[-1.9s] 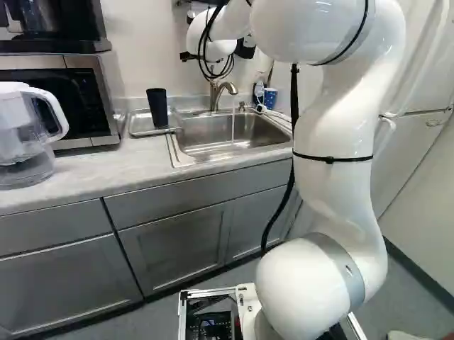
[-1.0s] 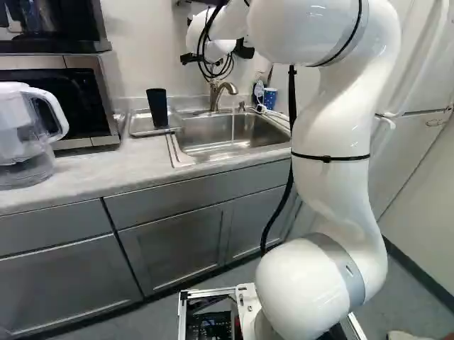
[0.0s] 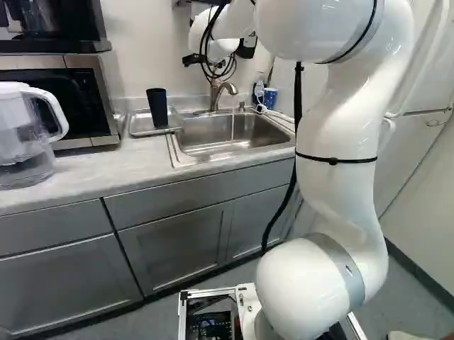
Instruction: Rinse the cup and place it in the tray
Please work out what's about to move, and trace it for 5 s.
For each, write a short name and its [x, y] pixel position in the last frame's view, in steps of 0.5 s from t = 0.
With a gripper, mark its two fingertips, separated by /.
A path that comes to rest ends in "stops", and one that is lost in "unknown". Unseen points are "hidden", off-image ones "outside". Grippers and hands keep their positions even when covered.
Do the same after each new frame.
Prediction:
black robot gripper: [187, 66]/[219, 67] [189, 67]/[221, 68] [194, 69]/[227, 70] [201, 71]/[235, 72] [209, 78]/[243, 79] [217, 87]/[252, 88] [223, 97]/[258, 98] [223, 99]/[258, 99] [221, 93]/[256, 94] [216, 83]/[251, 84] [212, 73]/[246, 74]

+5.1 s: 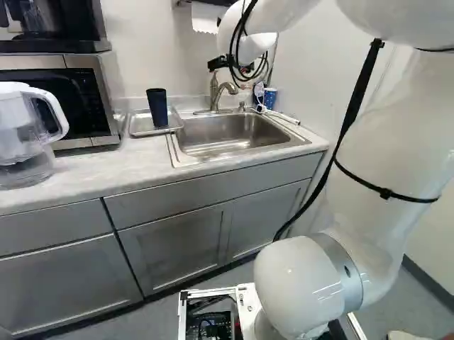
black robot gripper: [211, 71]/[245, 72] [202, 69]/[235, 70] [195, 68]/[228, 69] [189, 69]/[221, 69] [186, 70]/[218, 71] [187, 72]/[218, 73] [188, 73]/[220, 74] [191, 74]/[223, 75] [194, 74]/[226, 75] [200, 74]/[233, 75] [208, 80]/[241, 81]

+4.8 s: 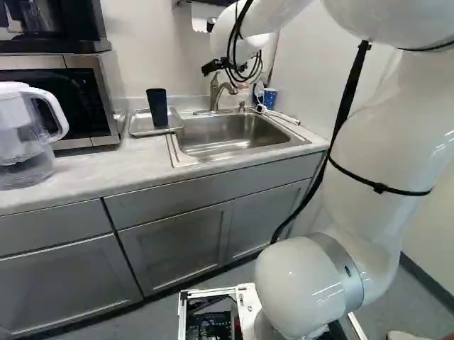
metal faucet lever: [216, 80] [216, 80] [216, 80] [216, 80] [216, 80] [216, 80] [217, 79] [227, 78] [232, 77] stops
black robot gripper: [205, 75]/[238, 76] [212, 88]/[245, 88] [219, 101]/[253, 100] [225, 112]/[258, 110] stops

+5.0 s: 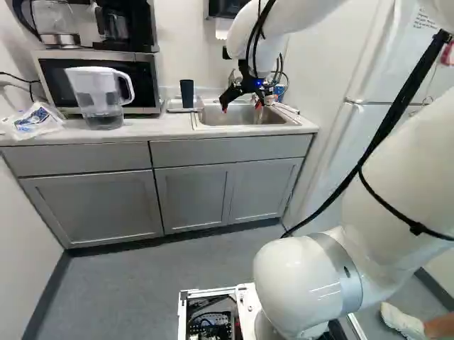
black robot gripper: [225, 113]/[257, 109] [225, 113]/[257, 109] [225, 113]/[257, 109] [225, 113]/[257, 110] [225, 116]/[257, 112] [224, 120]/[259, 119] [224, 126]/[261, 125] [225, 134]/[263, 133] [226, 142]/[266, 141] [228, 148]/[270, 147] [230, 152]/[272, 152]

